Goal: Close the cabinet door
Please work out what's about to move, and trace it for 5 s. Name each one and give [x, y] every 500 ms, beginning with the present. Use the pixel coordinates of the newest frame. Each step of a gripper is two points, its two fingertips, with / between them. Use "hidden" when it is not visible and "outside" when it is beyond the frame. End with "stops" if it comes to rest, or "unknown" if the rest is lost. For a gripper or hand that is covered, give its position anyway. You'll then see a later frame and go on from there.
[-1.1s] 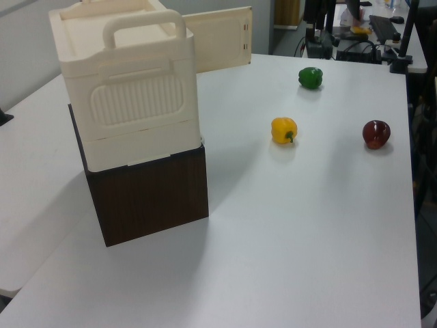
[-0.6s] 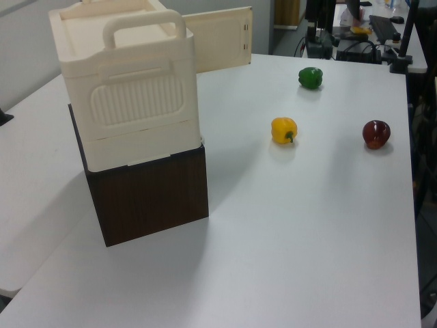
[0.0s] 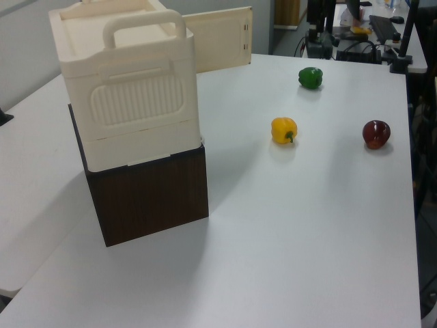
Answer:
cream cabinet door: [208, 42] [208, 42] [208, 42] [208, 42] [208, 42] [210, 45] [210, 51] [202, 60] [189, 66] [182, 66] hidden
gripper: [323, 35]/[315, 41] [320, 40]/[320, 40] [300, 29]/[300, 29] [272, 13]/[272, 13] [247, 10]/[247, 10] [230, 26]/[230, 26] [225, 44]/[225, 44] [215, 59]/[213, 57] [200, 67]/[200, 67] [187, 72]/[187, 71] [182, 69]/[182, 69]

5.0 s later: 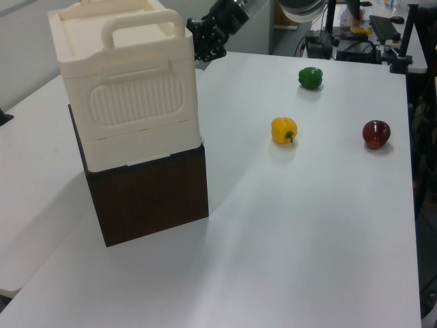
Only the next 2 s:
gripper: [182, 69]/[182, 69] [202, 79]/[202, 79] [272, 65]/[271, 65] [307, 63]/[302, 67] [323, 58]/[310, 70]

